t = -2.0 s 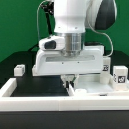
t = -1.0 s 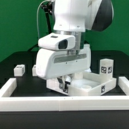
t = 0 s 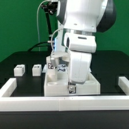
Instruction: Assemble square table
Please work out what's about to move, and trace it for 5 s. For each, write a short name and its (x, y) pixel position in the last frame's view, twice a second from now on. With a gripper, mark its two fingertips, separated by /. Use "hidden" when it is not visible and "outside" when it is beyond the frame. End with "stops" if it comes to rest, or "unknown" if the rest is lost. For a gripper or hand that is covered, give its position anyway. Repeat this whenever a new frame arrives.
white square tabletop: (71, 83) (86, 84) (92, 85) (97, 87) (101, 87) stops
gripper: (71, 89)/(71, 89) (86, 91)/(86, 90) (88, 94)/(88, 93) (97, 94)/(97, 93) (101, 94)/(101, 93) (101, 94)/(97, 83) (94, 82)/(92, 72) (78, 67)/(82, 59) (77, 68)/(85, 61) (55, 64)/(75, 63) (26, 62)/(48, 63)

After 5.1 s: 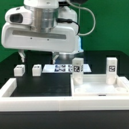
white table leg: (37, 70) (37, 70) (37, 70) (37, 70) (37, 70) (37, 70) (37, 70) (37, 70) (38, 70) (39, 70) (40, 68)
gripper: (27, 62)/(49, 63) (27, 63)/(49, 64) (27, 64)/(46, 64) (27, 65)/(46, 65) (29, 66)/(46, 66) (30, 66)/(47, 66) (27, 69)/(43, 69) (30, 69)/(46, 68) (33, 69)/(43, 69) (34, 69)/(42, 69) (35, 68)/(43, 67)

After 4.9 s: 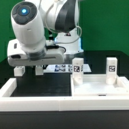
white table leg: (39, 69) (41, 64) (44, 59) (42, 59) (41, 62) (43, 63) (45, 63) (49, 61) (53, 60) (69, 57) (75, 56)
gripper: (35, 69)/(42, 68) (39, 58)/(46, 58) (39, 59)/(47, 58) (36, 57)/(45, 56) (34, 59)/(43, 59) (37, 58)/(46, 57) (41, 57)/(51, 56) (45, 49)/(55, 49) (45, 53)/(55, 54) (65, 48)/(76, 47) (69, 47)/(80, 46)

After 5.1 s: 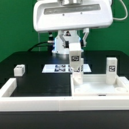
white table leg: (75, 56) (105, 58) (111, 57) (116, 62) (119, 64) (118, 70) (121, 73) (122, 77) stops
gripper: (69, 47)/(80, 47) (97, 50)/(108, 48) (104, 47)/(116, 46) (112, 52)/(123, 50) (112, 53)/(123, 52) (112, 59)/(123, 58) (115, 63)/(126, 62) (116, 67)/(127, 66) (116, 68)/(126, 67) (111, 69)/outside (109, 69)/outside

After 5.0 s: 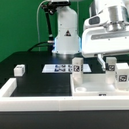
gripper: (109, 69)/outside (110, 60)/outside (108, 65)/outside (110, 62)/outside (107, 67)/outside (107, 71)/outside (109, 72)/outside (115, 71)/(126, 70) (115, 70)/(126, 71) (116, 69)/(124, 72) (119, 69)/(124, 73)

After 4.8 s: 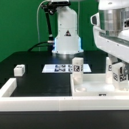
white table leg: (120, 77) (121, 77) (121, 78) (121, 78) (121, 78) (121, 78) (120, 77) (121, 77) (121, 77) stops
gripper: (117, 69)/(123, 73) (121, 69)/(124, 73) (121, 67)/(124, 75) (117, 67)/outside (113, 69)/outside (108, 71)/outside (113, 72)/(128, 71) (115, 71)/(126, 71) (116, 70)/(126, 72) (118, 70)/(124, 73) (119, 69)/(123, 74)

